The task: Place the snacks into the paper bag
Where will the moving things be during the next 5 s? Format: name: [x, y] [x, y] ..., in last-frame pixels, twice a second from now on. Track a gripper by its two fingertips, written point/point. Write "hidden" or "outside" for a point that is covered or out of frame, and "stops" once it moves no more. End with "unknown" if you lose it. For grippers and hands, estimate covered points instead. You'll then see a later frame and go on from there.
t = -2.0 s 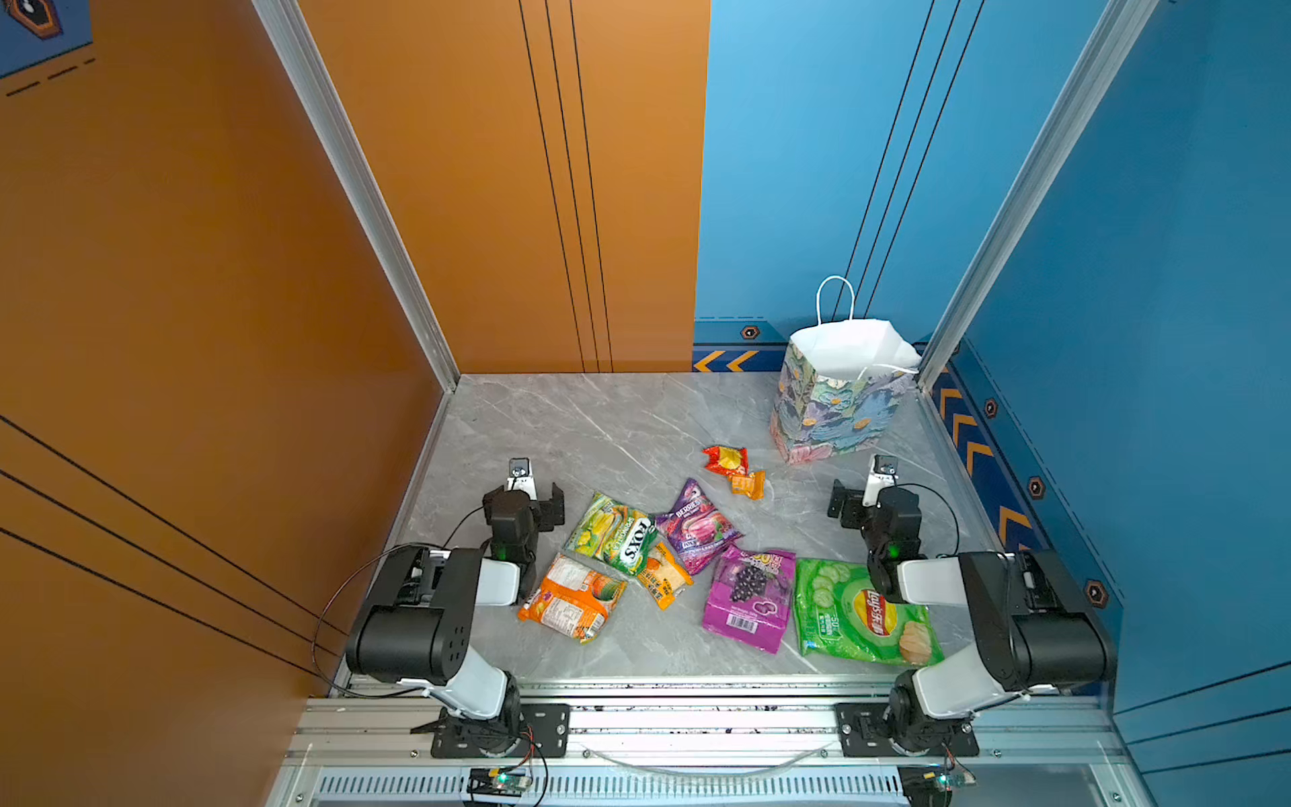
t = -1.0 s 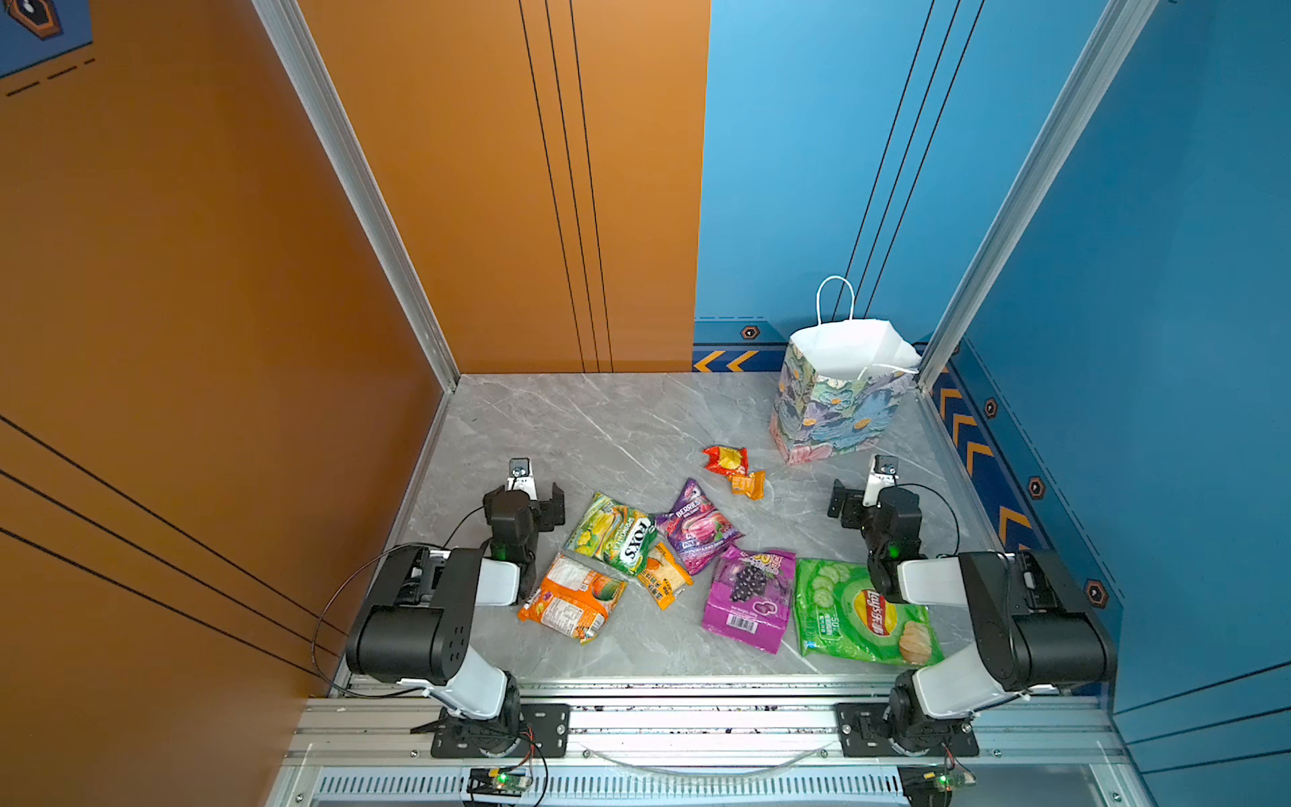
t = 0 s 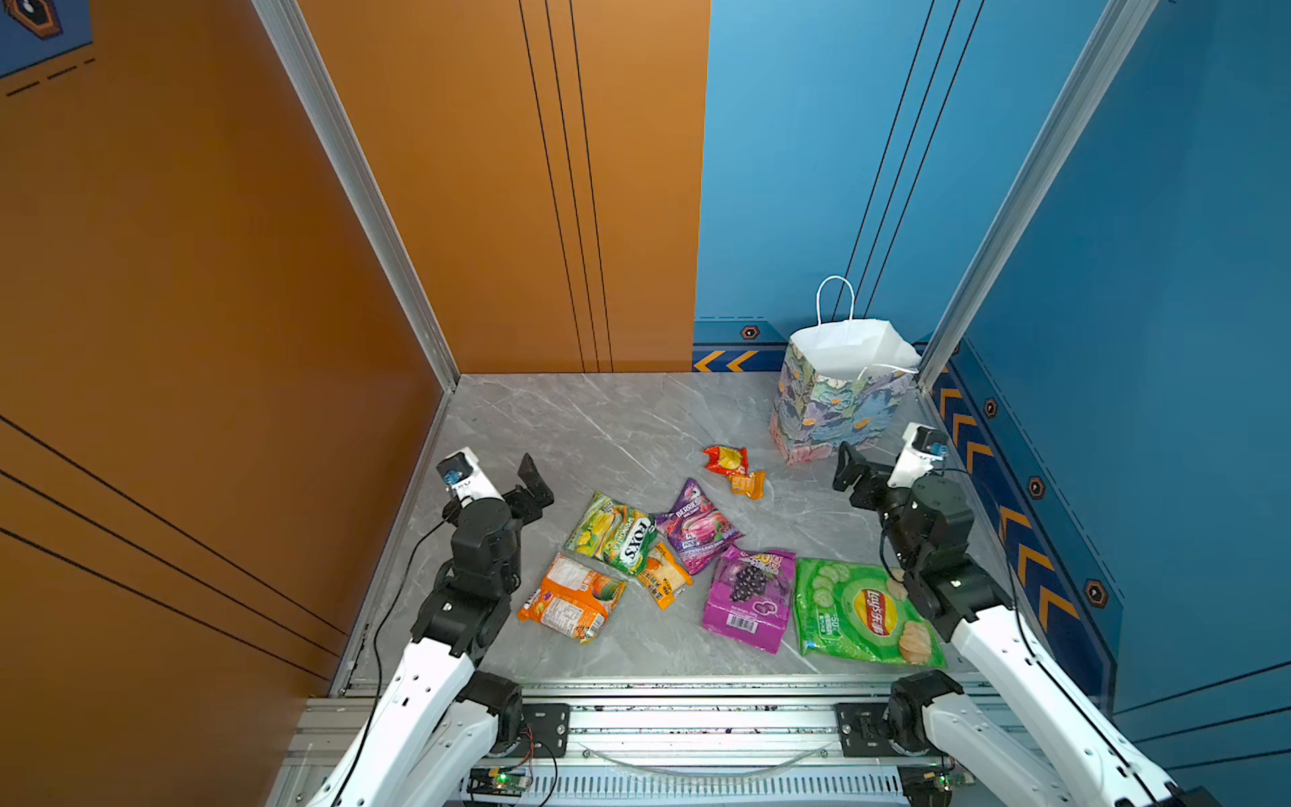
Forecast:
patterned paper bag: [841, 391] [841, 391] [841, 391] [841, 391] [841, 391] [837, 393] [825, 391] [841, 411] [857, 453] [874, 469] [891, 460]
robot's left gripper: [477, 483]/[528, 459] [512, 516]/[558, 496] [588, 523]/[640, 534] [567, 525]/[621, 538] [572, 525]/[625, 540] [575, 527]/[628, 543] [575, 527]/[628, 543] [575, 525]/[628, 541] [595, 528]/[646, 544] [743, 550]/[793, 573] [812, 605]/[854, 628]
robot's right gripper: [843, 446]/[897, 457] [869, 481]/[909, 510] [857, 423]/[910, 452] [848, 365]/[894, 403] [840, 365]/[872, 400] [857, 378]/[871, 394] [873, 385]/[874, 386] [892, 381]/[894, 382] [911, 467]/[912, 468] [937, 462]/[938, 462] [969, 458]/[970, 459]

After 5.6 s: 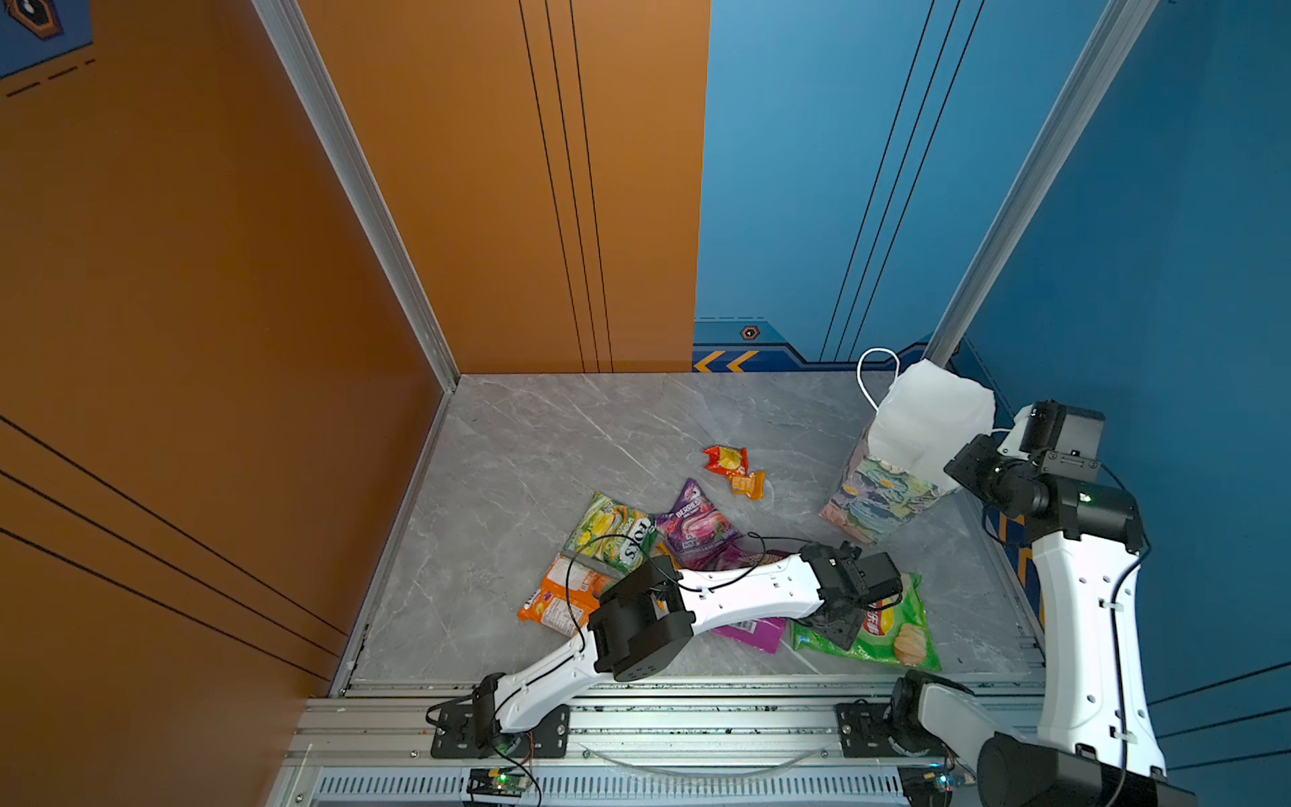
patterned paper bag: [912, 450] [915, 449] [951, 441] [976, 434] [978, 432] [970, 435] [960, 437] [923, 436] [868, 457] [831, 471] [816, 478]
green Lay's chip bag: [861, 613] [812, 568] [784, 542] [781, 543] [781, 543] [779, 534] [775, 519] [789, 484] [782, 461] [775, 438] [777, 408]
large purple grape snack bag: [748, 597] [710, 579] [689, 569] stops
pink-purple berries candy bag: [696, 527] [679, 507] [672, 498] [672, 498] [672, 498] [672, 498] [672, 498] [672, 498] [672, 498] hidden hidden
small yellow-orange snack packet: [662, 575] [635, 574] [623, 573] [623, 573] [623, 573] [622, 573] [620, 573] hidden [619, 573] stops
robot's left gripper: [797, 604]/[838, 629] [738, 552]/[776, 573] [792, 548]/[839, 588] [830, 546]/[876, 579] [833, 556]/[875, 592] [831, 556]/[849, 574] [815, 548]/[815, 549] [790, 487]/[791, 487] [769, 473]/[770, 474] [763, 452]/[764, 452] [788, 400]/[789, 401]
robot's right gripper: [962, 462]/[963, 463] [963, 461]/[965, 462] [986, 460]/[987, 461] [1035, 466]/[1036, 468] [1027, 465]/[1028, 466] [1025, 463]/[1026, 465] [1010, 464]/[1011, 466] [972, 456]/[973, 458] [913, 457]/[914, 458] [878, 463]/[879, 464] [860, 463]/[862, 463]

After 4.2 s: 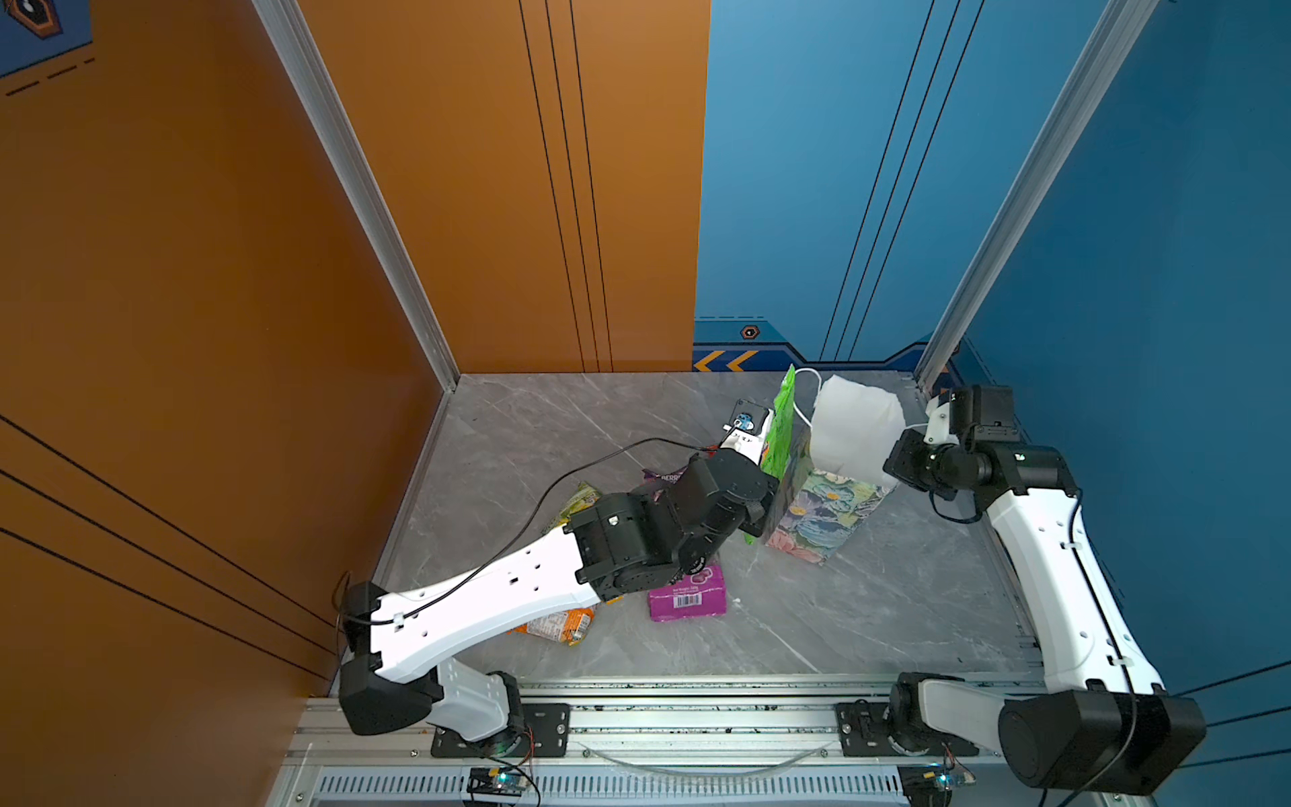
patterned paper bag: [839, 468] [823, 474] [810, 480] [799, 484] stops
green Lay's chip bag: [775, 452] [775, 426] [781, 396] [812, 401] [792, 418] [788, 428] [784, 442] [779, 464] [774, 478] stops
robot's left gripper: [759, 461]/[760, 461] [774, 439]/[775, 439] [827, 393]/[828, 394] [835, 392]/[836, 392] [815, 389]/[816, 390] [808, 374]/[809, 374] [792, 422]/[792, 422] [763, 453]/[764, 454] [763, 469]/[764, 469] [761, 477]/[761, 478] [756, 477]/[756, 477]
robot's right gripper: [889, 462]/[891, 463] [869, 463]/[871, 464] [849, 464]/[851, 464] [839, 466]/[840, 467] [835, 467]/[836, 468] [832, 468]/[834, 469] [849, 461]/[850, 461] stops

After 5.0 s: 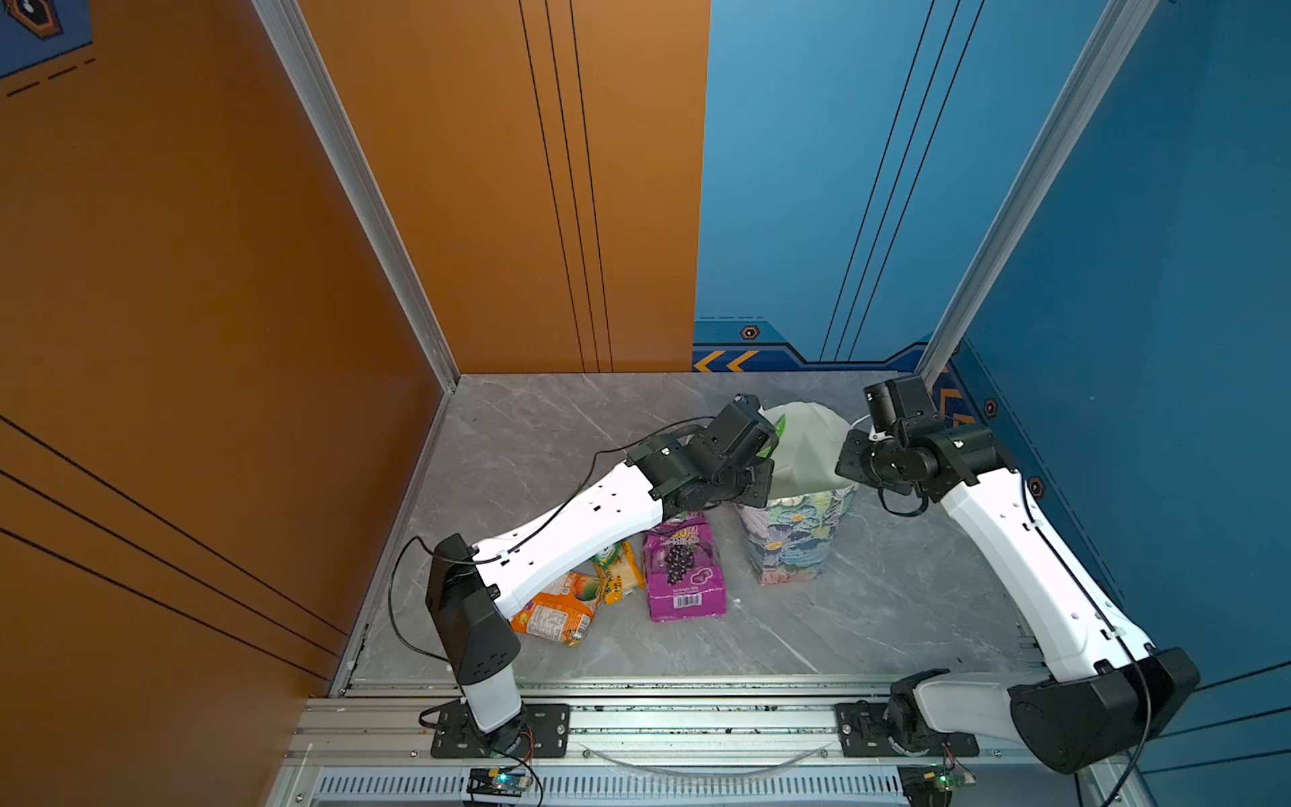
robot's left gripper: [756, 477]/[757, 478] [732, 469]/[747, 471] [677, 460]/[717, 468] [567, 499]/[613, 500] [559, 564]/[605, 557] [611, 582]/[660, 580] [653, 608]/[702, 610] [685, 600]/[734, 605] [618, 551]/[667, 549] [647, 536]/[689, 539] [670, 550]/[692, 551]

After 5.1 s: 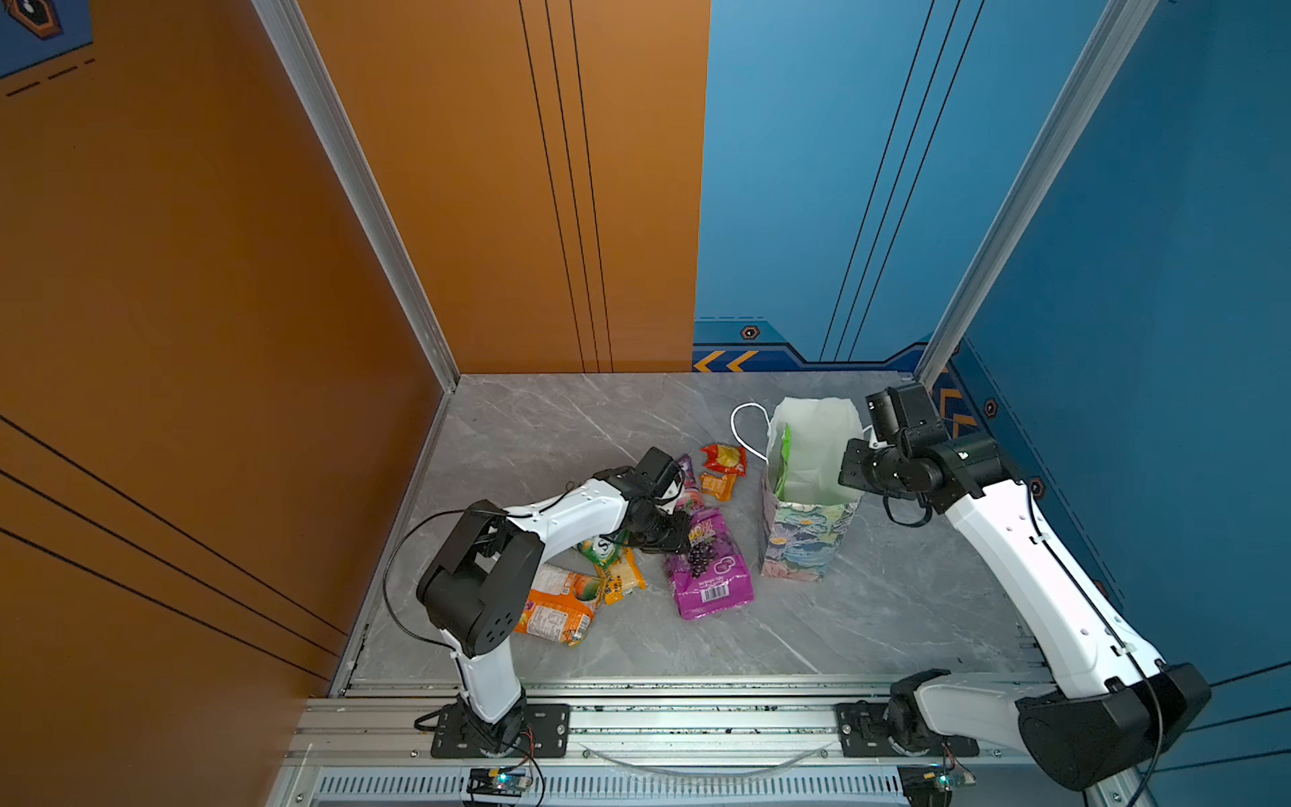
patterned paper bag: [811, 488] [811, 488] [809, 488] [804, 487] [797, 484] [788, 480] [779, 478] [772, 478] [766, 478] stops
green Lay's chip bag: [785, 488] [785, 488] [783, 488] [779, 488] [774, 488] [769, 487] [765, 487] [760, 490] [755, 491] stops
large purple grape snack bag: [706, 563] [698, 575] [672, 557] [645, 539] [637, 507] [656, 452] [669, 400] [714, 404] [735, 410] [740, 414] [746, 430]
robot's left gripper: [675, 551]/[689, 552] [668, 568]/[669, 568] [646, 544]/[647, 544] [625, 535]/[625, 535] [619, 489]/[620, 489] [644, 440]/[645, 439] [651, 380]/[651, 380] [706, 379]/[707, 379] [739, 389]/[740, 389] [736, 390]/[737, 390] [737, 406]/[737, 406]
robot's right gripper: [855, 469]/[857, 470] [854, 470]/[855, 470] [851, 470]/[853, 470] [852, 468]/[854, 468] [845, 464]/[847, 464] [831, 461]/[833, 461] [814, 457]/[816, 458] [801, 456]/[803, 456] [796, 453]/[798, 453] [785, 454]/[787, 454] [778, 452]/[780, 453]

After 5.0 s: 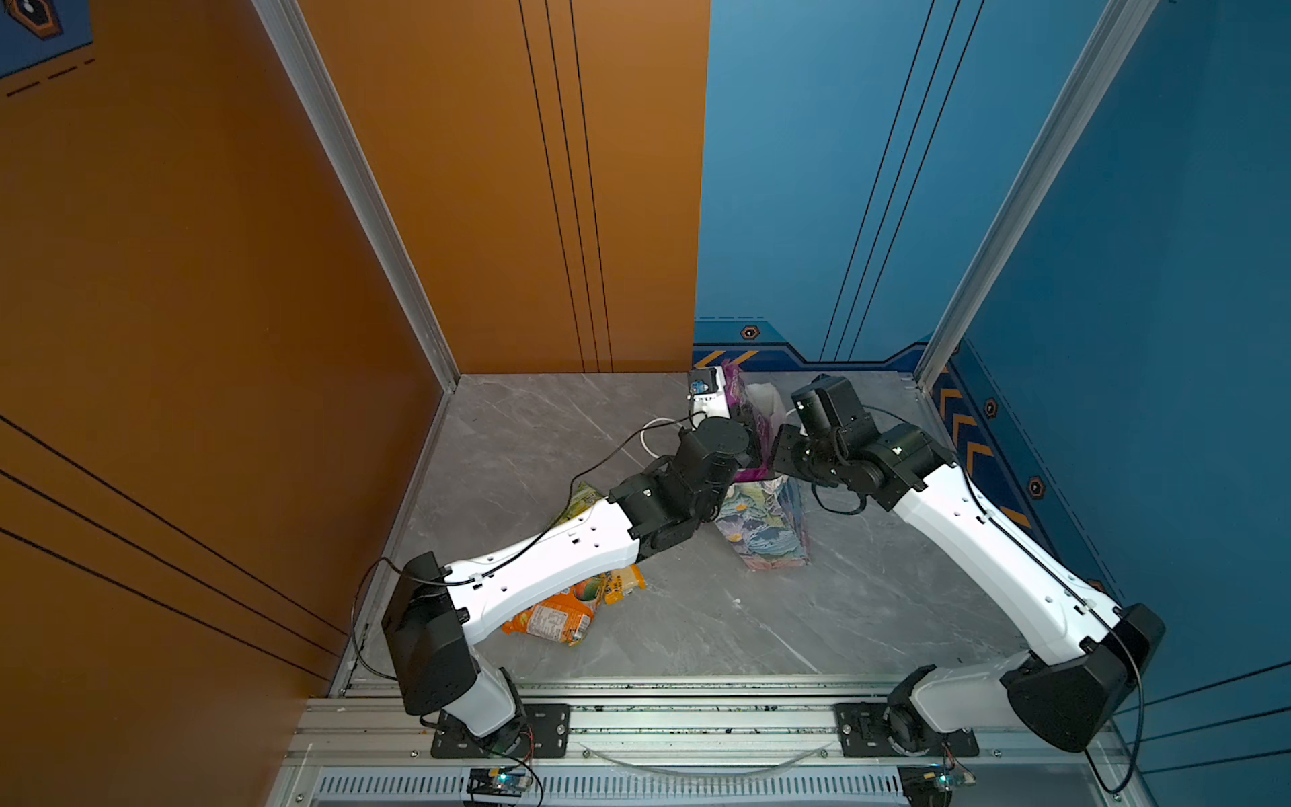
large purple grape snack bag: [746, 430] [752, 442] [761, 460] [767, 470] [767, 492] stops
robot's left gripper: [737, 406]/[737, 406] [750, 415]/[751, 415] [767, 432]/[768, 432] [774, 441]/[775, 441] [770, 430]/[790, 432] [737, 406]/[781, 412] [622, 412]/[669, 414] [576, 456]/[624, 455] [556, 512]/[603, 508] [520, 575]/[574, 559] [498, 614]/[547, 579]
robot's right gripper: [778, 452]/[780, 453] [781, 451]/[782, 452] [792, 452]/[793, 453] [798, 453]/[800, 453] [801, 456]/[802, 456] [806, 455]/[807, 455] [809, 455]/[811, 456] [813, 457]/[814, 458] [817, 461]/[819, 462] stops

